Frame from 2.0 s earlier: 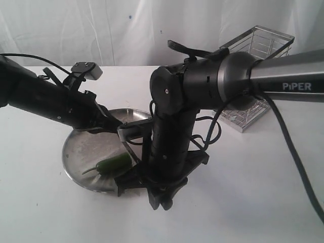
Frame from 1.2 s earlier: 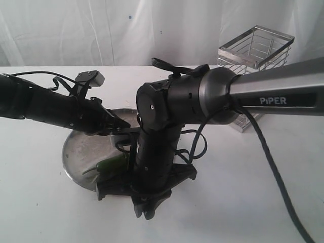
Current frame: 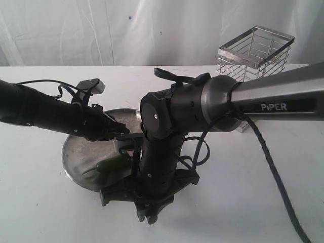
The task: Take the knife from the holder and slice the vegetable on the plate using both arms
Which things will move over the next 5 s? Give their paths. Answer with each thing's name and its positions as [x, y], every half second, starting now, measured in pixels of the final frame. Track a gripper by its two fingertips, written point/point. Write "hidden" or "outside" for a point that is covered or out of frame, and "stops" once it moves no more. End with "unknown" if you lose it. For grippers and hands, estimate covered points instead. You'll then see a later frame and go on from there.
black knife: [136, 177] [136, 177] [138, 181] [144, 180] [152, 178] [155, 177] [155, 177] [154, 179] [156, 183] [158, 189] [160, 189]
green cucumber: [114, 164] [114, 165] [115, 167] [120, 168] [129, 165] [134, 163] [135, 163] [135, 164] [133, 169] [132, 174] [130, 175]
robot's left gripper: [118, 131]/[119, 131] [121, 145]/[122, 144] [121, 148]/[122, 147] [121, 149]/[122, 149] [125, 144]/[126, 144] [130, 135]/[131, 135] [135, 136]/[136, 136] [134, 140]/[135, 140] [136, 150]/[137, 150] [135, 149]/[136, 149] [133, 141]/[134, 142]
robot's right gripper: [140, 218]/[150, 216] [141, 219]/[150, 217] [146, 224]/[156, 221] [160, 223]/[169, 219] [167, 219]/[178, 215] [171, 218]/[180, 214] [170, 218]/[180, 215] [168, 220]/[177, 217] [181, 228]/[190, 224] [180, 239]/[189, 234] [176, 242]/[185, 237]

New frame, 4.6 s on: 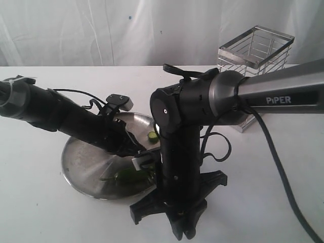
black knife: [159, 190] [160, 189] [160, 189] [162, 187] [165, 182] [156, 169] [144, 157] [144, 156] [142, 148] [141, 151] [142, 154]
green cucumber: [132, 175] [130, 175] [128, 176] [127, 176] stops
robot's left gripper: [135, 146]/[136, 146] [133, 141]/[134, 141] [139, 143]/[140, 143] [138, 158]/[139, 159] [141, 136]/[142, 136] [135, 110]/[136, 111] [110, 107]/[111, 107] [109, 111]/[110, 112] [95, 102]/[97, 102] [96, 101]/[98, 101] [70, 91]/[72, 91]
robot's right gripper: [178, 240]/[188, 236] [175, 242]/[185, 238] [176, 242]/[185, 238] [190, 233]/[198, 227] [199, 224]/[207, 217] [185, 216]/[193, 210] [151, 189]/[160, 188] [145, 177]/[153, 176] [143, 179]/[150, 179] [139, 180]/[151, 180] [206, 151]/[207, 150]

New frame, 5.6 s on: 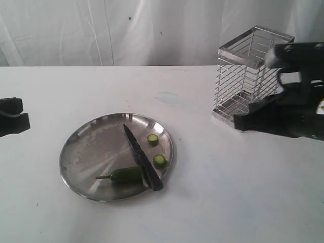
robot's left gripper: [6, 102]/[9, 102] outside outside outside outside outside outside outside outside outside outside
robot's right gripper: [252, 110]/[252, 110] outside outside outside outside stops

